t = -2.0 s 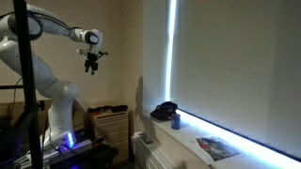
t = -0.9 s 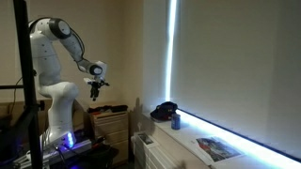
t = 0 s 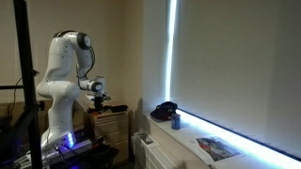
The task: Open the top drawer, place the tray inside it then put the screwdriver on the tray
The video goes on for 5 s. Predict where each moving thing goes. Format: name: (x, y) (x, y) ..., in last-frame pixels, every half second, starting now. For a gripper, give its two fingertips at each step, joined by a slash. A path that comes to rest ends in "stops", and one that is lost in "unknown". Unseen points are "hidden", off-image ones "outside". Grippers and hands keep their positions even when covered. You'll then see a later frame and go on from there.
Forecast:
gripper: (100, 114)/(96, 110) (100, 118)/(97, 115) (105, 119)/(101, 116) (104, 121)/(101, 117) (103, 120)/(100, 116) (103, 124)/(100, 119) (103, 124)/(101, 118) (103, 124)/(101, 118) (104, 123)/(101, 118) (106, 125)/(106, 119) (108, 121)/(108, 115)

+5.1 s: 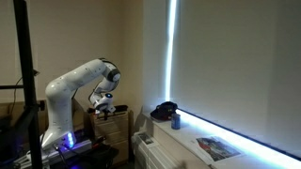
wooden drawer: (109, 115) (109, 115) (109, 115) (109, 115) (110, 116) (113, 120) (116, 124) stops
gripper: (106, 120)/(106, 113) (105, 121)/(105, 115) (106, 123)/(105, 117) (107, 124)/(105, 118) (110, 123)/(108, 118) (117, 127)/(115, 122) (119, 131)/(120, 126) (119, 131)/(120, 126) (121, 121)/(121, 116) (120, 113)/(120, 108) (120, 114)/(120, 108)

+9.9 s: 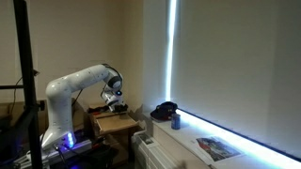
black tray: (119, 108) (119, 108) (119, 108) (118, 108) (118, 109) (118, 109) (118, 111) (116, 113) (115, 119) (116, 121) (117, 120)
gripper: (118, 112)/(115, 106) (117, 111)/(115, 107) (117, 110)/(116, 109) (116, 110)/(116, 110) (115, 111)/(115, 111) (115, 112)/(115, 111) (113, 113)/(113, 112) (109, 113)/(109, 113) (106, 122)/(107, 122) (111, 126)/(111, 126) (111, 123)/(111, 122)

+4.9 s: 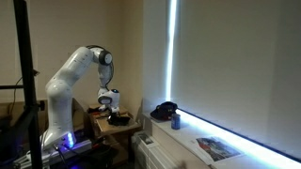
black tray: (119, 121) (110, 119) (112, 120) stops
gripper: (112, 123)/(112, 122) (104, 123)/(104, 123) (107, 123)/(107, 123) (110, 124)/(110, 122) (112, 121)/(112, 118) (108, 109)/(107, 106) (103, 106)/(101, 103) (104, 113)/(100, 110) (103, 113)/(99, 110) (101, 114)/(98, 113) (101, 114)/(99, 113)

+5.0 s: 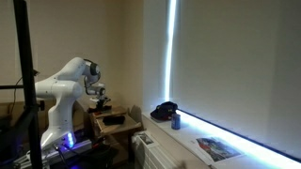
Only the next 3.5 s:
red-handled screwdriver: (100, 113) (104, 111) (108, 105) (109, 112) (110, 117) (111, 118) stops
gripper: (101, 114)/(99, 113) (106, 111)/(105, 111) (109, 106)/(108, 106) (109, 114)/(109, 113) (113, 118)/(113, 116) (109, 121)/(109, 119) (112, 121)/(112, 120) (111, 120)/(111, 118)

